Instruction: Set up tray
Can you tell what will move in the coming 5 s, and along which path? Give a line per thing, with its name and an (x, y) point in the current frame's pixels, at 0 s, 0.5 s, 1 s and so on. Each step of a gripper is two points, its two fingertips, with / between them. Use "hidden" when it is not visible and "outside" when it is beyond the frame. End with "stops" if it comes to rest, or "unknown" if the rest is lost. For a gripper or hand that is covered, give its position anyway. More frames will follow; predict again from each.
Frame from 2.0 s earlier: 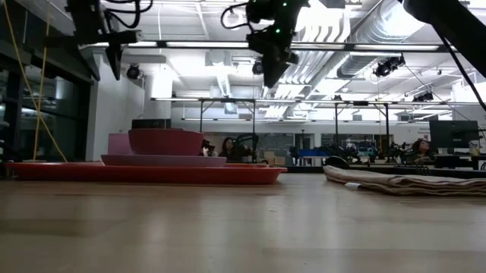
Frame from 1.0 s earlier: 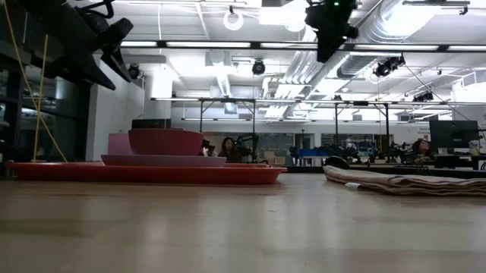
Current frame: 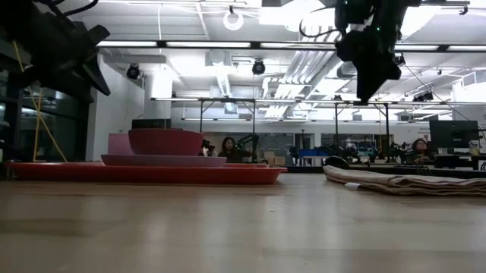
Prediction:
folded beige cloth napkin: (406, 182) (406, 182) (406, 182) (406, 182) (406, 182) (406, 182) (405, 181) (399, 180) (372, 175) (342, 171) (312, 167)
robot's left gripper: (90, 98)/(107, 89) (87, 99)/(104, 90) (83, 103)/(100, 94) (81, 104)/(98, 95) (78, 105)/(95, 97) (74, 107)/(91, 100) stops
robot's right gripper: (358, 101)/(361, 103) (367, 126)/(370, 130) (366, 137)/(363, 139) (366, 167)/(362, 167) (355, 166)/(351, 165) (361, 183)/(356, 182) (365, 191)/(361, 190) (363, 191)/(363, 191) (330, 163)/(330, 163) (298, 146)/(298, 146) (270, 145)/(270, 145)

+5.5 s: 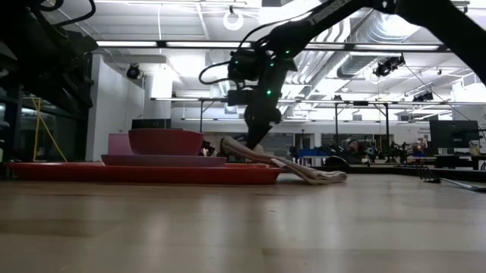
folded beige cloth napkin: (283, 162) (270, 163) (267, 163) stops
robot's right gripper: (247, 152)/(247, 152) (242, 157)/(242, 157) (238, 156)/(238, 156) (237, 156)/(237, 156) (236, 156)/(237, 155) (248, 157)/(250, 154) (266, 134)/(268, 137) (272, 151)/(272, 152) (262, 156)/(263, 155) (263, 162)/(265, 161) (267, 171)/(269, 170)

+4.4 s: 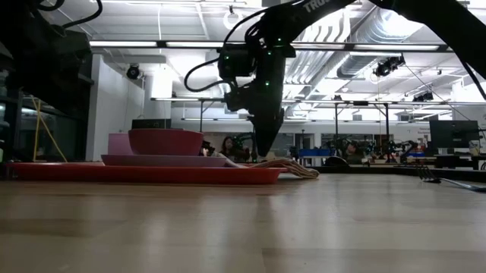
folded beige cloth napkin: (266, 166) (266, 166) (266, 165) (267, 165) (269, 165) (273, 165) (268, 161) (264, 161) (261, 160) (256, 160) (249, 161)
robot's right gripper: (261, 156)/(262, 156) (268, 171)/(269, 170) (268, 179)/(269, 177) (269, 182)/(269, 181) (268, 184)/(268, 184) (264, 182)/(264, 182) (246, 174)/(246, 174) (240, 172)/(240, 172) (232, 169)/(232, 169) (228, 169)/(228, 169) (220, 166)/(221, 166)

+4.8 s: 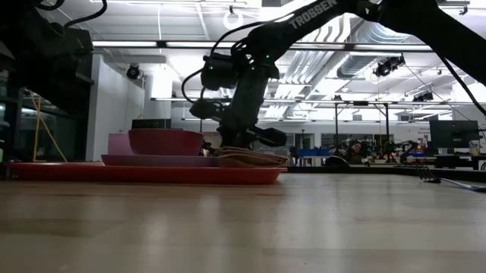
folded beige cloth napkin: (251, 159) (246, 163) (242, 166) stops
robot's left gripper: (72, 109)/(81, 105) (72, 109)/(80, 105) (71, 110)/(79, 105) (72, 110)/(80, 105) (72, 109)/(80, 104) (72, 110)/(81, 103) (72, 110)/(81, 103) (72, 110)/(81, 103) (72, 109)/(81, 103) (78, 107)/(87, 99) (79, 106)/(88, 98)
robot's right gripper: (224, 167)/(224, 167) (213, 163)/(218, 165) (214, 162)/(223, 166) (219, 151)/(228, 155) (278, 131)/(285, 133) (316, 98)/(323, 99) (323, 63)/(329, 66) (328, 39)/(334, 42) (340, 14)/(346, 17) (348, 6)/(353, 10) (414, 58)/(419, 60)

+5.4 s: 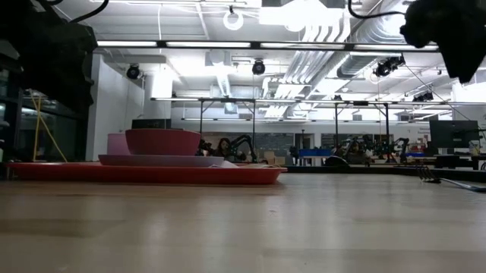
metal fork: (457, 183) (457, 183) (457, 183) (457, 183) (457, 183) (455, 183) (453, 182) (437, 178) (405, 161) (347, 134) (296, 127)
robot's left gripper: (78, 107)/(89, 98) (78, 107)/(89, 98) (79, 107)/(89, 98) (81, 106)/(91, 97) (81, 106)/(91, 98) (78, 107)/(89, 99) (77, 107)/(87, 101) (77, 107)/(87, 101) (76, 108)/(86, 101) (74, 109)/(84, 103) (71, 110)/(80, 104)
robot's right gripper: (454, 79)/(461, 82) (454, 115)/(465, 118) (446, 138)/(459, 141) (438, 156)/(451, 159) (440, 178)/(452, 178) (437, 188)/(448, 188) (444, 189)/(444, 189) (436, 185)/(437, 185) (399, 166)/(399, 166) (336, 134)/(336, 134) (286, 124)/(286, 124)

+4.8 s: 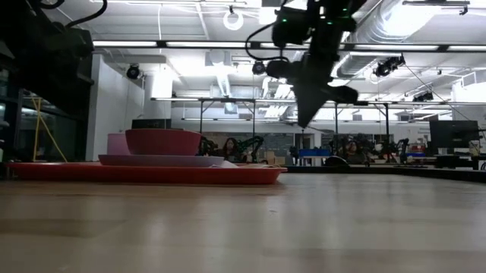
metal fork: (307, 126) (279, 128) (256, 134) (247, 147) (247, 159) (248, 162) (248, 164) (247, 166) hidden hidden hidden
robot's right gripper: (299, 127)/(299, 127) (272, 126)/(272, 126) (247, 129)/(247, 129) (241, 144)/(241, 144) (244, 160)/(244, 160) (245, 160)/(245, 160) (244, 165)/(245, 165) (242, 169)/(242, 169) stops

